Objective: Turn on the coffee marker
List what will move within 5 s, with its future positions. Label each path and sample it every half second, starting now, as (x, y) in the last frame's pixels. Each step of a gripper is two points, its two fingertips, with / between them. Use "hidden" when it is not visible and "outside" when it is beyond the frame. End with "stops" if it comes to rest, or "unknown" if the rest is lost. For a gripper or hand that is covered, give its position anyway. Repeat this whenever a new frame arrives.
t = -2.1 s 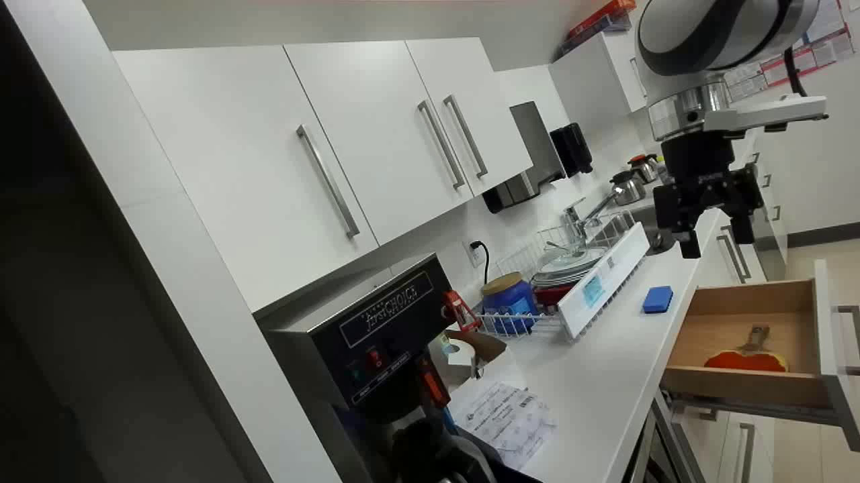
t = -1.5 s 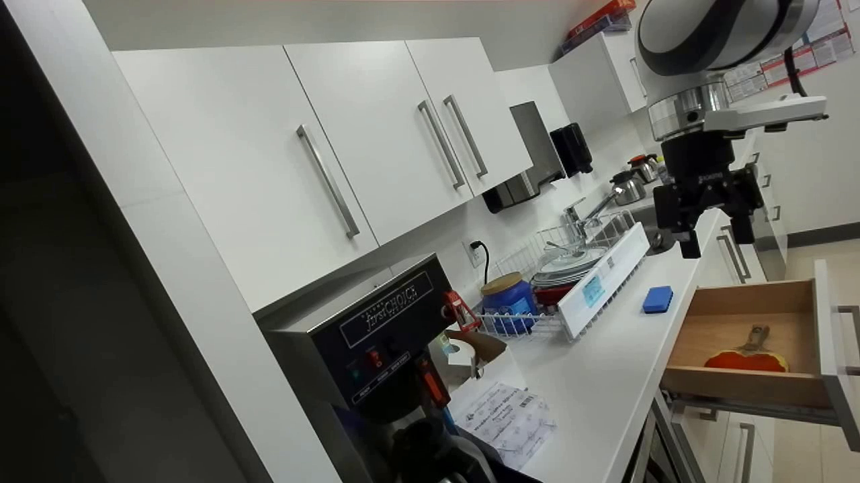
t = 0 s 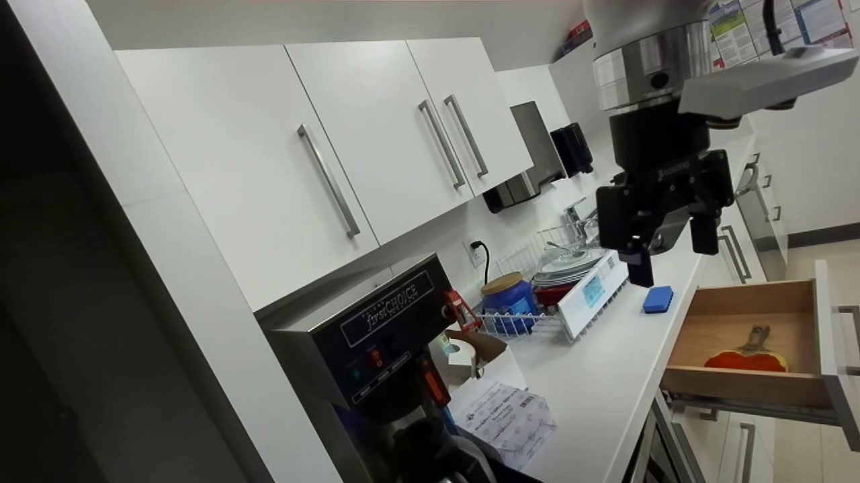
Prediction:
gripper: (700, 252)/(643, 281) (686, 264)/(631, 296) (661, 267)/(609, 301) (576, 291)/(528, 333) (500, 328)/(481, 343) (452, 360)/(451, 361) (434, 376)/(433, 377) (420, 355)/(420, 355) (398, 362)/(398, 362) (384, 364)/(384, 364) (381, 362)/(381, 362)

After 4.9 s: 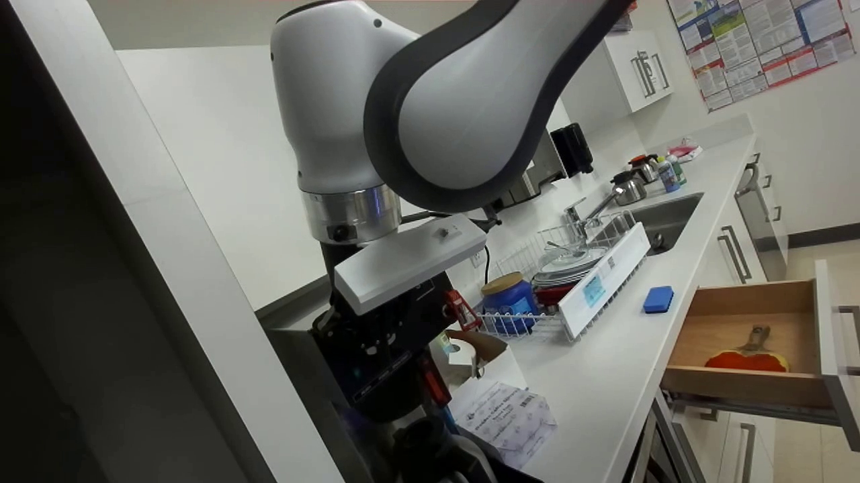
gripper: (381, 360)/(381, 361) (379, 365)/(379, 365) (387, 357)/(387, 357) (386, 350)/(385, 351) (400, 352)/(399, 352) (390, 356)/(390, 357) (385, 358)/(384, 358) (380, 362)/(379, 363) (379, 362)/(379, 362) (377, 359)/(376, 360) (369, 356)/(369, 357)

